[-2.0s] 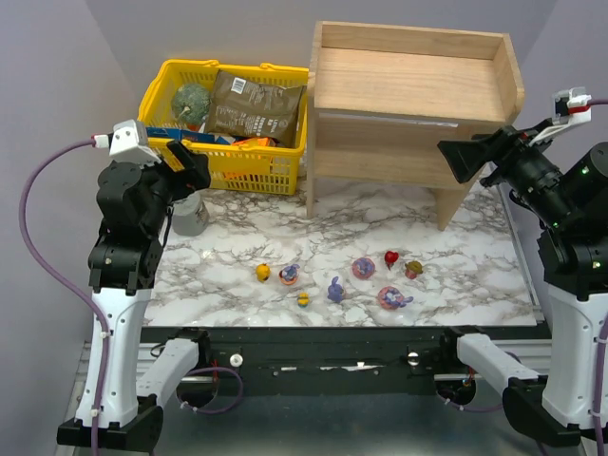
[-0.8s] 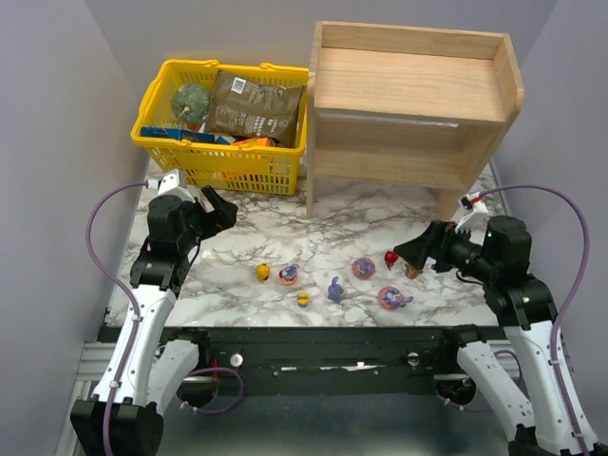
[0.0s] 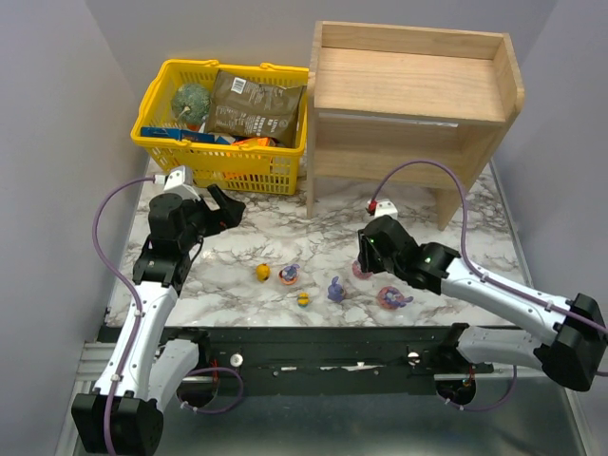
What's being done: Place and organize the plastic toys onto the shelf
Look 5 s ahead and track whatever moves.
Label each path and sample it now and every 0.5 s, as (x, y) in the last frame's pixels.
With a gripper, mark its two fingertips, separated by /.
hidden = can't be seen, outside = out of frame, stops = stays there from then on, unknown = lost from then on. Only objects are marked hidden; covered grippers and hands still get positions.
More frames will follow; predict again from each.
purple bunny on pink round base: (363, 268) (359, 262) (351, 249) (349, 253) (354, 273) (355, 278) (357, 283) (359, 283) (357, 246) (361, 137) (369, 83)
robot's left gripper: (217, 211)/(243, 203) (220, 212)/(247, 205) (253, 206)/(274, 211) (320, 223)/(328, 253) (344, 246)/(349, 277) (354, 256)/(358, 281) (361, 272)/(360, 287) (361, 275)/(361, 281) (358, 245)/(360, 252) (356, 128)/(363, 134) (365, 79)/(372, 84)
robot's right gripper: (359, 258)/(372, 255) (358, 259)/(362, 258) (360, 244)/(360, 244) (357, 238)/(357, 238) (360, 254)/(360, 254) (360, 259)/(360, 259) (362, 264)/(362, 264) (363, 263)/(363, 263) (376, 245)/(394, 226) (402, 226)/(426, 218) (398, 246)/(420, 242)

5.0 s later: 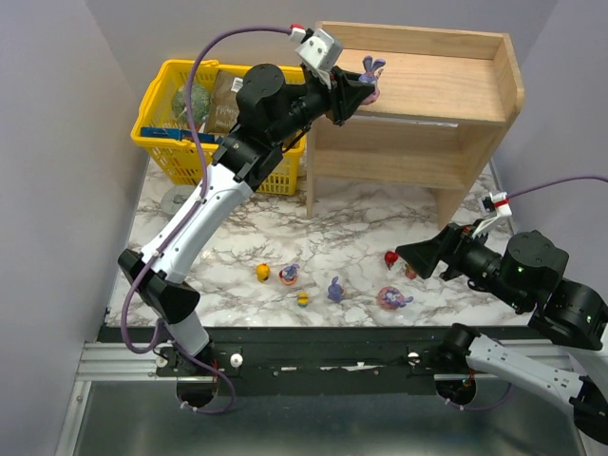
robot's left gripper: (365, 78)/(372, 84) (362, 81)/(368, 87) (362, 82)/(369, 87) (354, 76)/(372, 90) (353, 69)/(379, 91) (340, 54)/(367, 69) (380, 91)/(392, 96) (376, 94)/(388, 95) (378, 91)/(390, 91) (376, 93)/(388, 93) (365, 99)/(376, 99)
robot's right gripper: (398, 246)/(420, 241) (395, 247)/(418, 244) (393, 248)/(417, 245) (391, 247)/(415, 244) (385, 246)/(410, 244) (384, 246)/(409, 244) (384, 247)/(409, 247) (389, 251)/(413, 251) stops

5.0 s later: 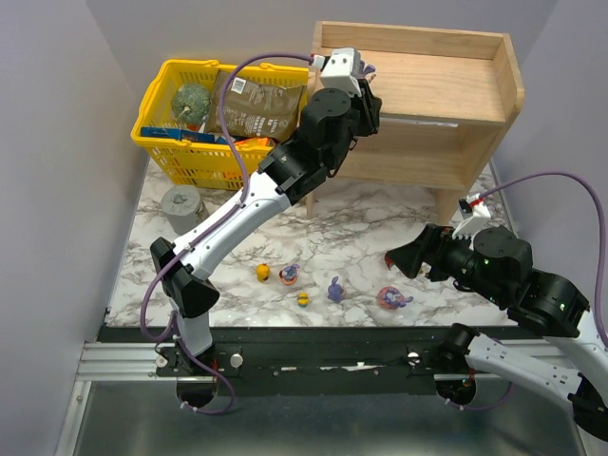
purple bunny on pink round base: (360, 85) (351, 81) stops
robot's left gripper: (366, 99)/(377, 99) (356, 95)/(368, 95) (357, 114)/(384, 122) (258, 143)/(297, 143) (210, 189)/(247, 183) (210, 195)/(248, 190) (209, 196)/(247, 191) (208, 196)/(246, 191) (208, 199)/(245, 195) stops
robot's right gripper: (388, 252)/(413, 251) (389, 252)/(414, 251) (386, 252)/(412, 251) (346, 260)/(373, 253) (299, 287)/(324, 271) (281, 287)/(307, 274) (275, 284)/(299, 272) (275, 285)/(298, 273) (275, 282)/(297, 271) (282, 276)/(298, 269) (321, 187)/(342, 186)

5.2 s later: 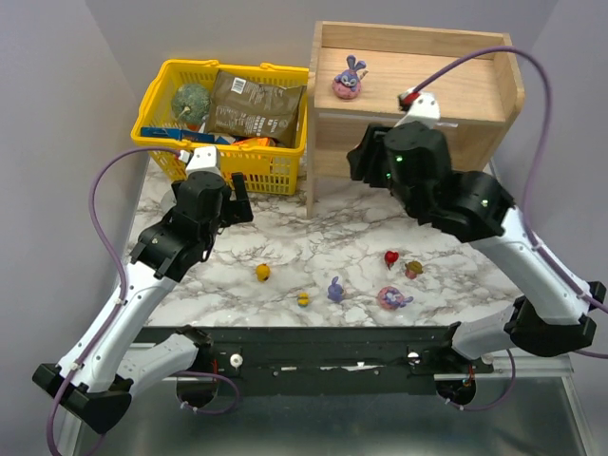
robot's right gripper: (352, 155)/(374, 156) (383, 124)/(408, 124) (389, 103)/(414, 103) (384, 99)/(408, 99) (384, 89)/(408, 90) (382, 84)/(405, 86) (381, 83)/(405, 85) (385, 89)/(409, 90) (386, 94)/(410, 95) (389, 99)/(412, 100) (385, 93)/(409, 94)

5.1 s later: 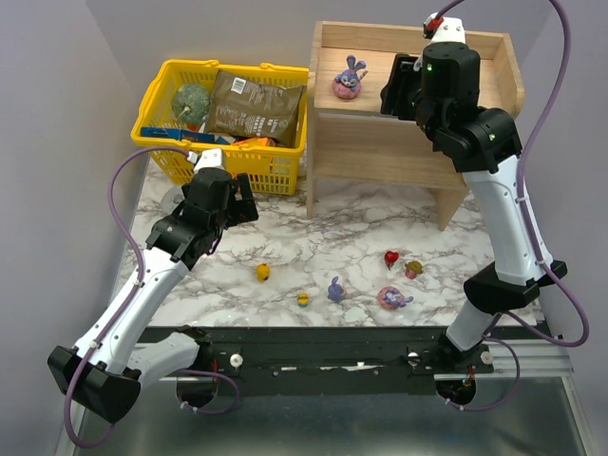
small plain purple bunny: (335, 291) (335, 291) (335, 291) (335, 291) (335, 291) (335, 291) (335, 291) (335, 291) (339, 283) (346, 266) (353, 250)
robot's left gripper: (217, 209)/(251, 203) (217, 209)/(251, 203) (217, 209)/(251, 203) (217, 210)/(251, 204) (219, 210)/(253, 205) (239, 221)/(270, 218) (283, 254)/(309, 257) (327, 279)/(349, 288) (332, 283)/(344, 288) (336, 280)/(336, 280) (348, 239)/(348, 239)
robot's right gripper: (385, 92)/(409, 93) (382, 86)/(406, 87) (379, 82)/(405, 83) (367, 89)/(405, 89) (386, 100)/(426, 98) (388, 196)/(419, 190) (370, 252)/(396, 251) (379, 244)/(405, 247) (381, 243)/(408, 246) (382, 242)/(410, 246) (360, 258)/(383, 242)

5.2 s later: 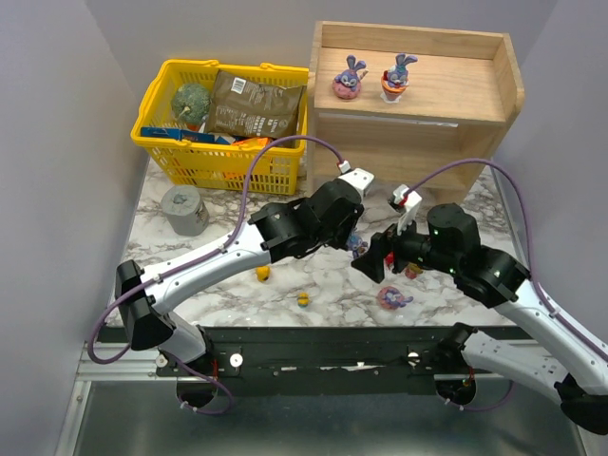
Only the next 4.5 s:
small plain purple bunny: (355, 244) (354, 246) (352, 241) (349, 240) (359, 214) (399, 152) (437, 94) (438, 87) stops
robot's left gripper: (349, 233)/(349, 233) (347, 234)/(347, 234) (345, 230)/(345, 230) (342, 227)/(342, 227) (304, 198)/(338, 211) (271, 197)/(307, 204) (272, 200)/(308, 207) (267, 190)/(303, 197) stops
robot's right gripper: (353, 262)/(374, 241) (349, 247)/(370, 229) (345, 248)/(360, 233) (343, 243)/(352, 234) (350, 219)/(360, 211) (404, 126)/(421, 123) (430, 89)/(448, 88) (432, 84)/(449, 84) (429, 83)/(446, 84) (427, 81)/(443, 82)

